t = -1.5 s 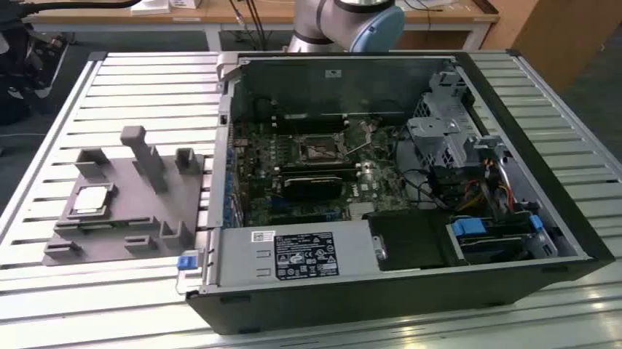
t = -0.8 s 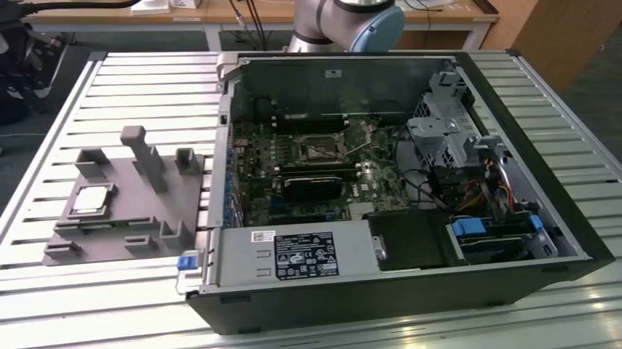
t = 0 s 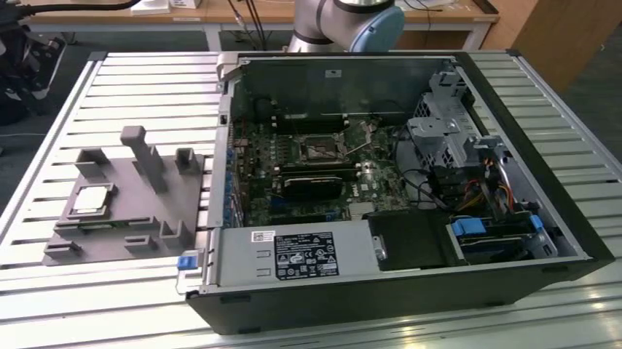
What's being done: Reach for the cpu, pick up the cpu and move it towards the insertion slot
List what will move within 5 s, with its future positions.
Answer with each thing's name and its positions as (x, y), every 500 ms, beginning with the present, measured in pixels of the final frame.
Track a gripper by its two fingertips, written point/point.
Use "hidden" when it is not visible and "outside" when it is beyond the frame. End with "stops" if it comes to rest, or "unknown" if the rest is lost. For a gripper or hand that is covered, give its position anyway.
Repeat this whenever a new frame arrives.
gripper: (46, 111)/(46, 111) (47, 114)/(47, 114) (50, 119)/(50, 119) (56, 126)/(50, 126) (67, 131)/(43, 132) (76, 135)/(39, 137) (84, 137)/(33, 139) (90, 140)/(29, 142) (91, 145)/(30, 148) (91, 150)/(32, 153) (91, 156)/(38, 158)

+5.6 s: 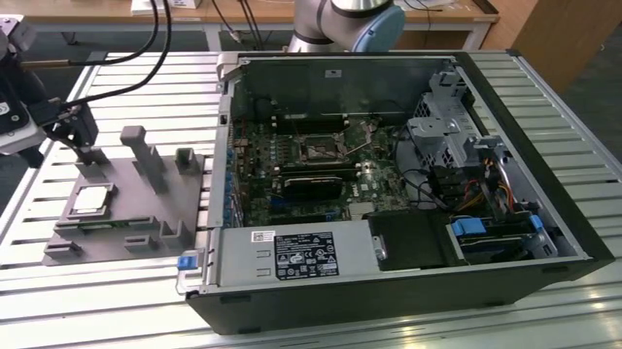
gripper: (88, 160)/(42, 163) (89, 163)/(43, 166) (91, 168)/(45, 171) (93, 173)/(49, 175) (96, 177)/(52, 180) (98, 181)/(55, 183) (100, 183)/(57, 186) (102, 187)/(60, 190) (104, 190)/(63, 193) (106, 193)/(66, 196) (107, 193)/(67, 196)

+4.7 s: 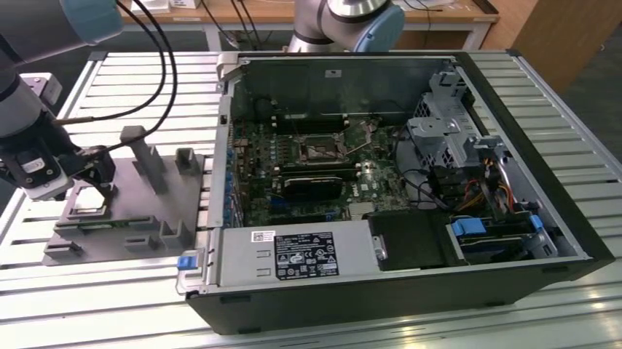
gripper: (107, 193)/(66, 196) (108, 194)/(67, 197) (109, 196)/(69, 199) (111, 197)/(71, 200) (111, 197)/(73, 200) (109, 198)/(75, 201) (109, 198)/(75, 201) (107, 199)/(78, 201) (107, 199)/(78, 201) (105, 196)/(76, 198) (103, 193)/(73, 196)

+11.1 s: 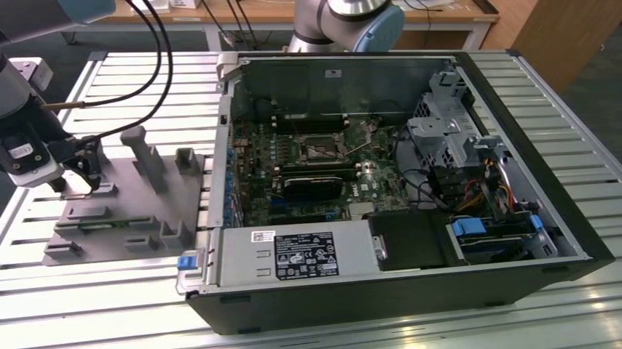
silver cpu chip: (77, 185) (73, 182) (69, 178) (66, 175) (62, 171) (57, 166) (52, 159) (45, 151) (38, 143) (29, 133) (20, 124)
gripper: (96, 185)/(65, 187) (94, 182)/(63, 184) (90, 178)/(59, 180) (87, 174)/(55, 176) (83, 169)/(50, 171) (79, 164)/(45, 166) (74, 158)/(39, 160) (68, 151)/(33, 153) (62, 144)/(26, 146) (55, 135)/(18, 137) (47, 125)/(8, 127)

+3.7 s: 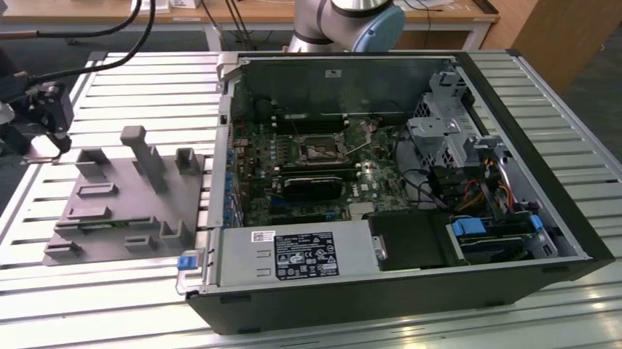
silver cpu chip: (43, 148) (34, 139) (25, 130) (17, 120) (8, 111) (8, 106) (17, 107) (25, 106) (33, 106) (40, 106) (48, 105)
gripper: (66, 148)/(30, 151) (59, 141)/(23, 143) (52, 131)/(14, 133) (43, 121)/(4, 123) (35, 110)/outside (36, 106)/outside (47, 106)/(5, 107) (54, 105)/(12, 107) (60, 105)/(19, 107) (67, 105)/(27, 107) (76, 105)/(35, 107)

